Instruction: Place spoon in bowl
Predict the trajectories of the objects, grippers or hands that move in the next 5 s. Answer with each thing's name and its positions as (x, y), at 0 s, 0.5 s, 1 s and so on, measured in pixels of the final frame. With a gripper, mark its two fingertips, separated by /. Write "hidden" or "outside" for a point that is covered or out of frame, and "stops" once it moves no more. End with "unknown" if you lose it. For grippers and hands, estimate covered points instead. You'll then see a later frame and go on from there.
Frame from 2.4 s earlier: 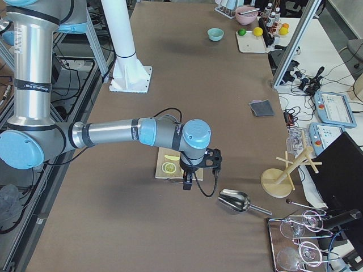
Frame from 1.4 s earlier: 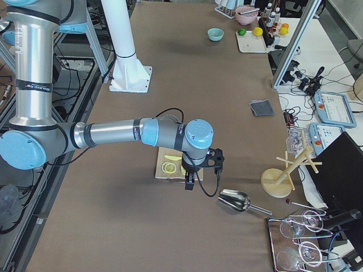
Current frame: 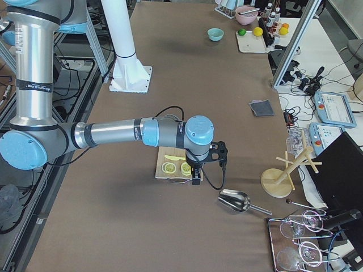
light green bowl: (216, 35) (216, 35) (216, 35) (216, 35) (216, 35) (216, 35) (216, 35) (224, 35) (224, 46) (215, 63) (208, 76)
robot's left gripper: outside outside/(204, 0) (212, 8)/(210, 11) (213, 19)/(212, 23) (212, 26)/(211, 30) (210, 30)/(209, 34) (210, 33)/(210, 34) (219, 33)/(219, 33) (221, 46)/(221, 46) (209, 64)/(209, 64) (203, 72)/(203, 73)
robot's right gripper: (194, 160)/(195, 180) (199, 153)/(204, 173) (201, 156)/(205, 176) (202, 163)/(208, 182) (205, 161)/(210, 181) (208, 159)/(212, 179) (208, 155)/(213, 175) (208, 154)/(212, 174) stops

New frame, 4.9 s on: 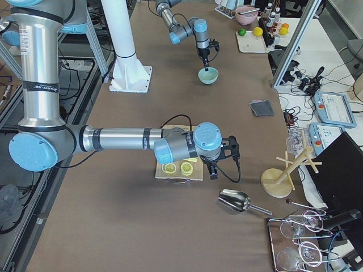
white spoon: (185, 133) hidden hidden hidden (185, 133) (185, 133) (185, 129) (186, 126) (192, 113) (208, 82) (221, 73)
robot's left gripper: (204, 71)/(204, 72) (203, 72)/(203, 74) (217, 51)/(217, 57) (225, 31)/(225, 36) (227, 23)/(229, 28) stops
robot's right gripper: (209, 153)/(213, 173) (211, 150)/(214, 170) (214, 140)/(216, 159) (212, 131)/(213, 147) (203, 127)/(204, 142) (193, 126)/(193, 139) (189, 129)/(189, 138) (189, 131)/(189, 134) (194, 114)/(193, 116) (214, 81)/(213, 83) (228, 72)/(228, 74)

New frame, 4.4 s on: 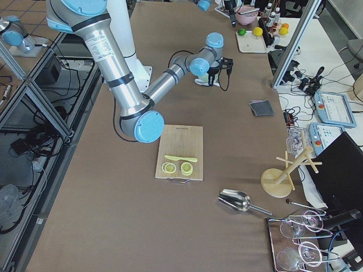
white spoon: (206, 83) (219, 74) (221, 70) (218, 70) (215, 73) (213, 76) hidden hidden hidden hidden hidden
robot's left gripper: (229, 24)/(230, 29) (229, 25)/(230, 29) (230, 23)/(232, 28) (231, 20)/(233, 24) (233, 19)/(235, 23) (235, 19)/(237, 23) (239, 11)/(239, 16) (238, 6)/(238, 12) (233, 0)/(232, 6) outside outside/(208, 1)
robot's right gripper: (210, 84)/(210, 86) (227, 72)/(227, 74) (225, 69)/(224, 71) (222, 69)/(221, 71) (218, 74)/(218, 75) (220, 65)/(220, 74) (232, 78)/(234, 88) (239, 97)/(241, 108) (238, 109)/(240, 122) (216, 113)/(219, 127) (202, 139)/(203, 155)

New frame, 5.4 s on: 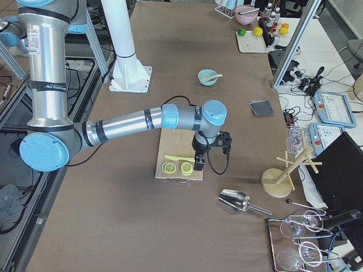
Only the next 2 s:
robot's right gripper: (196, 151)/(196, 169) (191, 165)/(191, 184) stops

